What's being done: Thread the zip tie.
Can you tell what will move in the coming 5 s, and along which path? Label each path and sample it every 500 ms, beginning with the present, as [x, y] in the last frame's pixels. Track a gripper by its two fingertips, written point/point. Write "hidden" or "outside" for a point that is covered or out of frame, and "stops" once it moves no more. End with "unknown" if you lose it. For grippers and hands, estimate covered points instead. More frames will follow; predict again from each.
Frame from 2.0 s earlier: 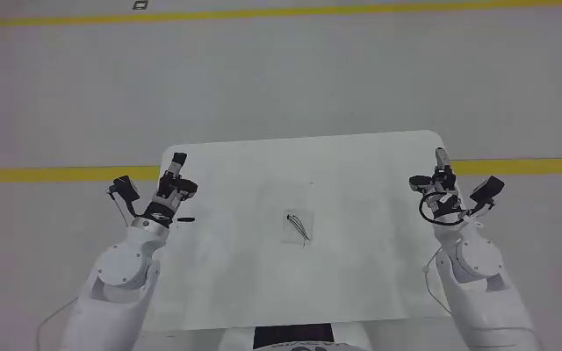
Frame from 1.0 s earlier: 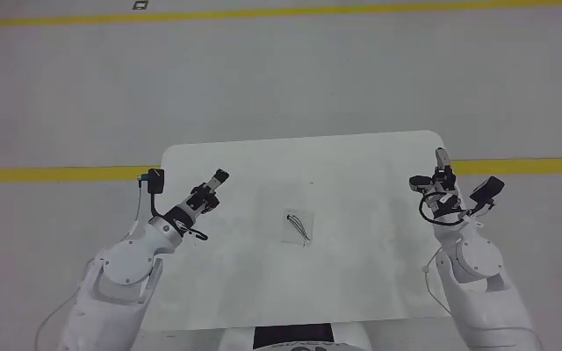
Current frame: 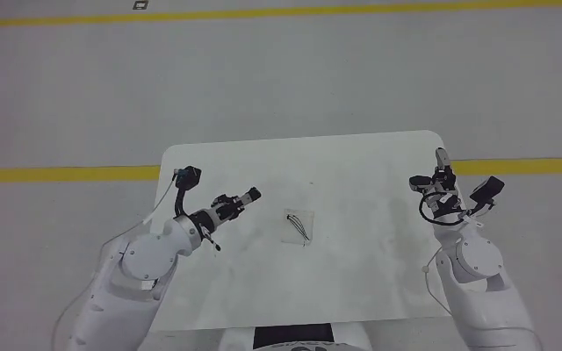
left gripper: [258, 192]/[241, 208] [285, 212]/[267, 219] [293, 216]/[274, 221] [308, 228]/[289, 226] [311, 229]/[291, 226] [318, 228]/[297, 226] [320, 231]/[299, 227] [324, 226]/[301, 225] [320, 227]/[299, 226] [312, 230]/[296, 226] [306, 232]/[294, 227]

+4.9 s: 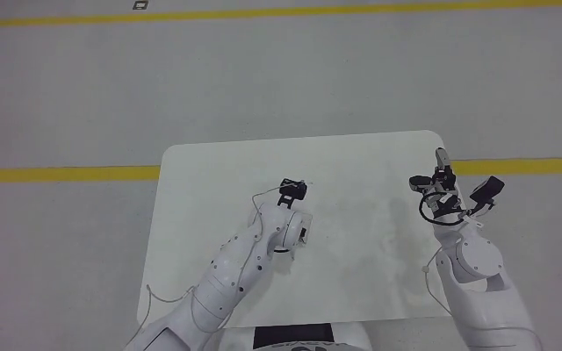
black zip tie: hidden hidden hidden hidden hidden hidden [297, 230] [289, 226] [285, 225] [285, 227] [279, 229]
left gripper: [306, 232]/[293, 227] [306, 232]/[295, 227] [302, 230]/[295, 227] [301, 230]/[296, 228] [300, 229]/[297, 228] [301, 230]/[299, 229] [299, 234]/[297, 233] [290, 228]/[287, 228] [286, 226]/[283, 227] [285, 227]/[283, 229] [279, 229]/[277, 231]

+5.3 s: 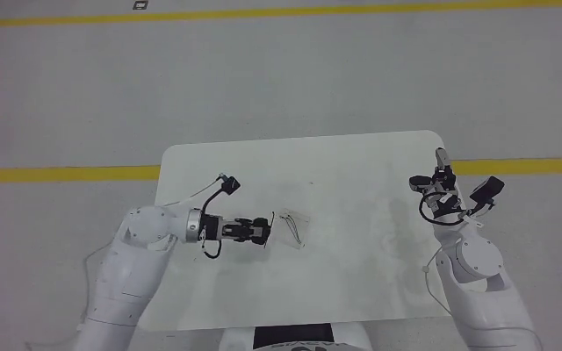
black zip tie: [270, 230] [263, 227] [256, 216] [253, 210] [264, 224] [274, 235] [278, 235] [278, 234] [278, 233] [277, 231] [276, 227]
left gripper: [270, 231]/[268, 232] [263, 228]/[262, 230] [256, 217]/[255, 219] [252, 210]/[251, 213] [264, 226]/[262, 228] [273, 236]/[272, 238] [277, 237]/[275, 238] [277, 236]/[276, 237] [277, 235]/[275, 236] [276, 233]/[274, 234] [275, 229]/[273, 230]
right gripper: [439, 149]/[412, 182] [439, 149]/[412, 182] [439, 149]/[412, 182] [439, 149]/[412, 182] [439, 149]/[412, 182] [439, 149]/[412, 182] [439, 149]/[412, 182] [439, 149]/[412, 182] [406, 144]/[388, 178] [367, 147]/[356, 182] [337, 156]/[331, 193]

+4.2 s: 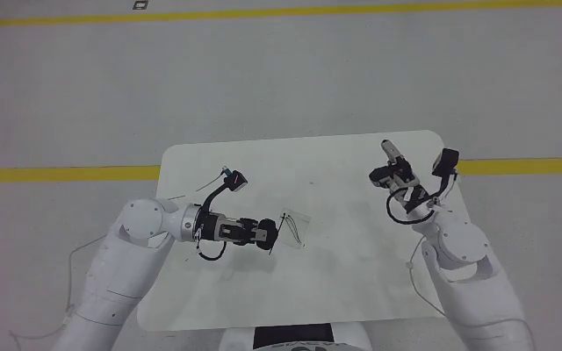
black zip tie: [278, 233] [276, 229] [275, 225] [271, 218] [265, 212] [265, 212] [265, 212] [265, 212] [265, 212] [267, 211] [269, 209]
left gripper: [277, 235]/[275, 236] [276, 231]/[274, 232] [275, 227]/[273, 229] [270, 220]/[268, 222] [263, 213]/[263, 216] stops
right gripper: [385, 141]/[371, 175] [355, 151]/[346, 186] [325, 160]/[321, 197] [305, 165]/[303, 205] [298, 166]/[291, 209] [289, 173]/[281, 211] [280, 183]/[276, 204] [275, 189]/[273, 199] [273, 192]/[272, 197] [274, 190]/[273, 195] [275, 188]/[275, 193]

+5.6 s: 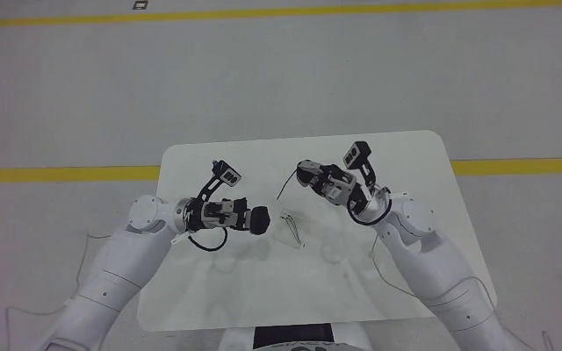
left gripper: [247, 205]/[268, 220] [247, 204]/[268, 219] [260, 183]/[274, 199] [263, 175]/[277, 193] [268, 172]/[279, 191] [271, 170]/[281, 188] [275, 170]/[282, 187] [279, 173]/[283, 185] [282, 175]/[284, 186] [284, 178]/[285, 186] [286, 181]/[286, 185]
right gripper: [299, 164]/[298, 168] [301, 159]/[300, 163] [302, 163]/[299, 168] [298, 161]/[295, 166] [294, 166]/[291, 170] [287, 172]/[285, 176] [286, 174]/[285, 178] [291, 175]/[289, 179] stops

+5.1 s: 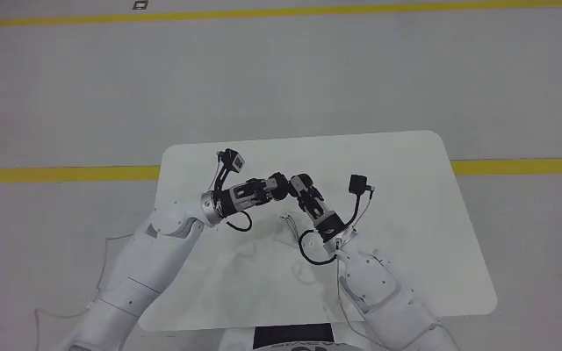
black zip tie: [284, 183] [284, 183] [278, 183] [272, 195] [265, 206] [260, 213] stops
left gripper: [286, 182]/[286, 185] [287, 183]/[287, 185] [282, 184]/[282, 187] [275, 195]/[275, 198] [269, 206]/[269, 209] [264, 213]/[264, 216] stops
right gripper: [292, 178]/[291, 182] [292, 178]/[291, 182] [289, 177]/[291, 185] [287, 186]/[285, 198] [284, 195]/[279, 211] [284, 201]/[275, 220] [282, 204]/[274, 220] [275, 210]/[273, 219] [273, 213]/[272, 218] stops

